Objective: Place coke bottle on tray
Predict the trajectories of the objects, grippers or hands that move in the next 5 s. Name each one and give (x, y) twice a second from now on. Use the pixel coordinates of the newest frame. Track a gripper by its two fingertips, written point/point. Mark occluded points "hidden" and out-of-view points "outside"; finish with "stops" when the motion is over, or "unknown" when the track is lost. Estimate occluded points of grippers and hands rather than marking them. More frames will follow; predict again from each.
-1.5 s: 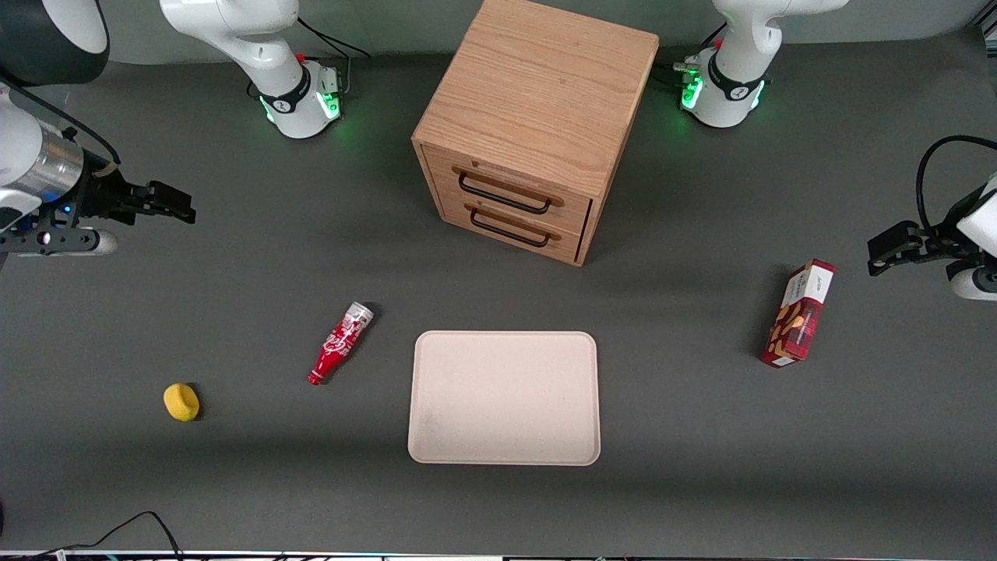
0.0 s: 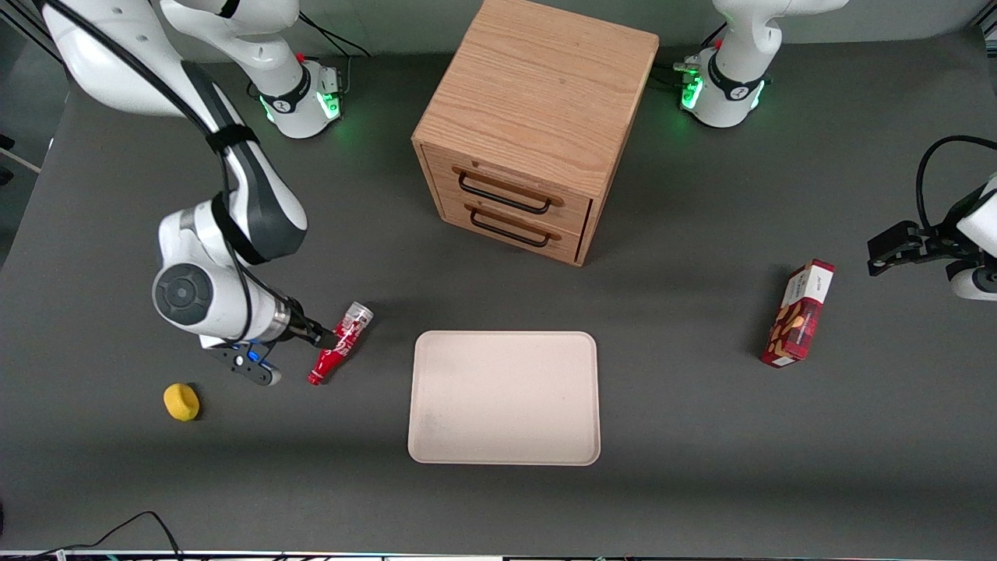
red coke bottle: (341, 341) (341, 341) (341, 341) (341, 341) (341, 341) (332, 337) (297, 315) (260, 293) (315, 320) (406, 351) (433, 376)
gripper: (294, 315)/(332, 337) (319, 335)/(351, 361) (327, 328)/(358, 353) (331, 325)/(360, 348) (336, 331)/(354, 345) (328, 328)/(347, 343) (292, 299)/(315, 313) (242, 272)/(269, 287) (296, 302)/(324, 315) (401, 334)/(429, 344) (425, 360)/(451, 365)

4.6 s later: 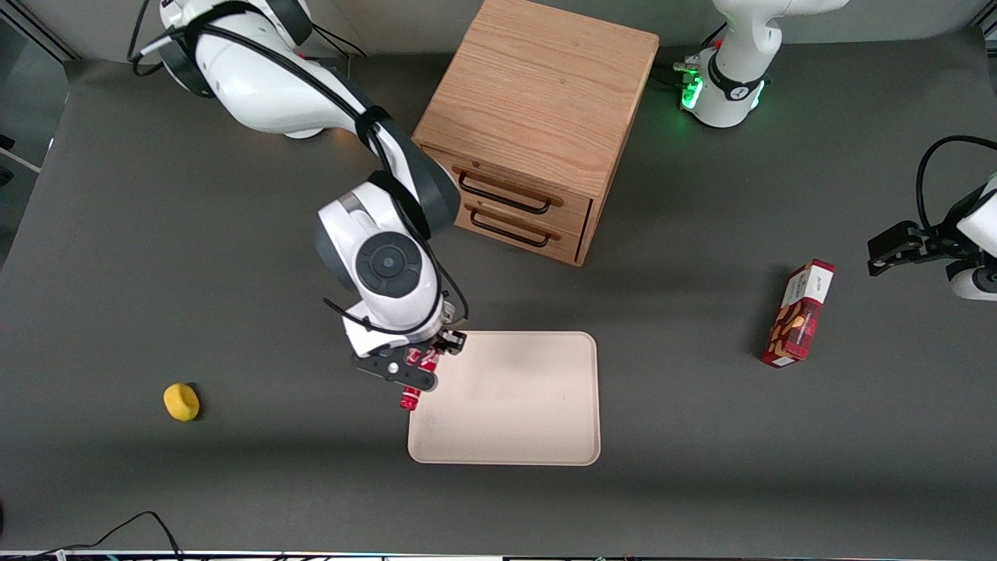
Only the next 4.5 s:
red coke bottle: (425, 357) (433, 378) (433, 388) (433, 395) stops
gripper: (415, 339)/(442, 348) (423, 365)/(449, 369) (418, 377)/(443, 377) (422, 386)/(446, 387) (415, 391)/(446, 392) (408, 391)/(450, 393) (408, 391)/(450, 393) (410, 388)/(452, 390) (397, 375)/(442, 379) (304, 323)/(356, 324)

